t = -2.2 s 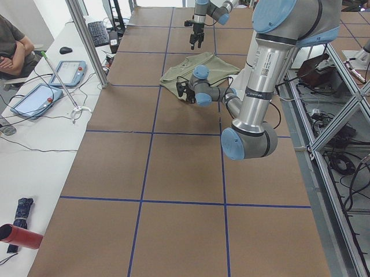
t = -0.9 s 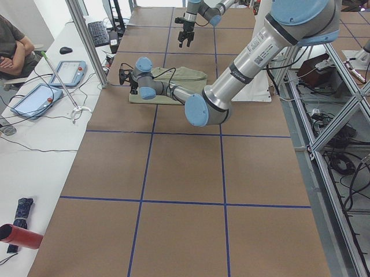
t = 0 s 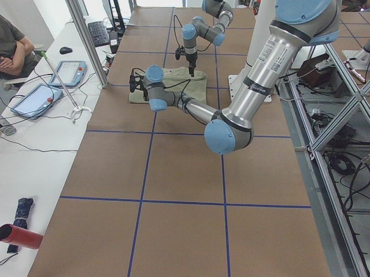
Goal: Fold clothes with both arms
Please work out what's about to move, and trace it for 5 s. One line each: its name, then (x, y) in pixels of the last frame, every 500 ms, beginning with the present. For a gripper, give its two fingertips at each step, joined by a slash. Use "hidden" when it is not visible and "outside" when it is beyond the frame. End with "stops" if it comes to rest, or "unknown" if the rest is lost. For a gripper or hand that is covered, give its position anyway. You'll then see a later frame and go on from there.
robot's left gripper: (145, 98)/(145, 90) (146, 102)/(146, 94) (146, 103)/(146, 95) (146, 103)/(146, 96) (146, 103)/(146, 95) (146, 103)/(146, 95) (148, 105)/(147, 97) (148, 105)/(148, 97) (148, 103)/(148, 96) (149, 101)/(149, 93) (151, 99)/(151, 91)
robot's right gripper: (193, 76)/(195, 67) (200, 82)/(199, 72) (202, 81)/(200, 71) (201, 75)/(200, 65) (199, 63)/(197, 54) (191, 66)/(190, 57) (181, 77)/(181, 68) (175, 78)/(175, 69) (170, 71)/(170, 62) (166, 65)/(166, 56) (169, 69)/(171, 59)

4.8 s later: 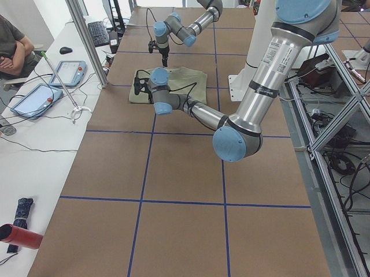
robot's left gripper: (150, 99)/(150, 92) (152, 99)/(152, 92) (154, 100)/(154, 92) (156, 101)/(156, 93) (156, 101)/(156, 93) (156, 101)/(156, 93) (156, 101)/(156, 93) (156, 101)/(156, 93) (156, 101)/(156, 93) (158, 99)/(157, 91) (177, 95)/(175, 87)
robot's right gripper: (167, 66)/(168, 57) (175, 68)/(179, 60) (182, 66)/(188, 60) (187, 66)/(193, 61) (193, 71)/(200, 66) (198, 74)/(205, 70) (198, 75)/(205, 71) (199, 76)/(205, 72) (201, 76)/(203, 75) (202, 73)/(202, 73) (203, 71)/(203, 71)

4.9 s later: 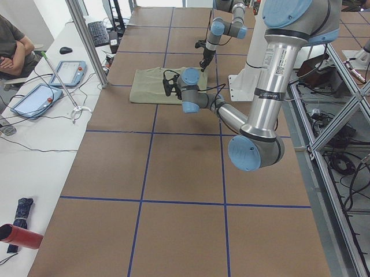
robot's left gripper: (176, 95)/(174, 87) (191, 99)/(189, 91) (203, 102)/(200, 95) (207, 103)/(204, 97) (207, 106)/(203, 100) (207, 108)/(203, 102) (206, 104)/(205, 103) (206, 97)/(206, 97) (217, 91)/(217, 91) (215, 80)/(215, 80) (187, 78)/(187, 78)
robot's right gripper: (203, 71)/(203, 71) (203, 70)/(204, 70) (203, 70)/(203, 69) (203, 70)/(203, 69) (203, 70)/(203, 69) (203, 70)/(203, 69) (203, 70)/(203, 69) (203, 69)/(204, 69) (212, 65)/(212, 65) (208, 59)/(209, 59) (187, 56)/(187, 56)

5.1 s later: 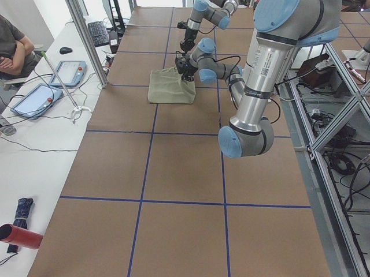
robot's left gripper: (182, 79)/(182, 79) (168, 85)/(168, 84) (157, 92)/(157, 91) (138, 102)/(138, 95) (140, 103)/(140, 97) (142, 118)/(144, 110) (137, 145)/(141, 137) (141, 160)/(147, 148) (150, 176)/(156, 157) stops
robot's right gripper: (183, 57)/(184, 56) (170, 63)/(170, 63) (160, 68)/(161, 67) (143, 57)/(149, 54) (145, 45)/(150, 41) (154, 23)/(156, 19) (163, 9)/(163, 5) (170, 7)/(170, 2) (173, 5)/(173, 1) (176, 7)/(175, 2) (177, 7)/(176, 2)

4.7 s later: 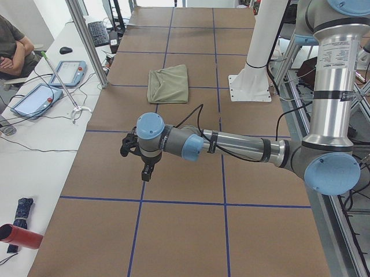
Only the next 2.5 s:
robot's left gripper: (148, 178)/(155, 159) (150, 179)/(156, 160) (149, 185)/(156, 167) (154, 187)/(159, 168) stops

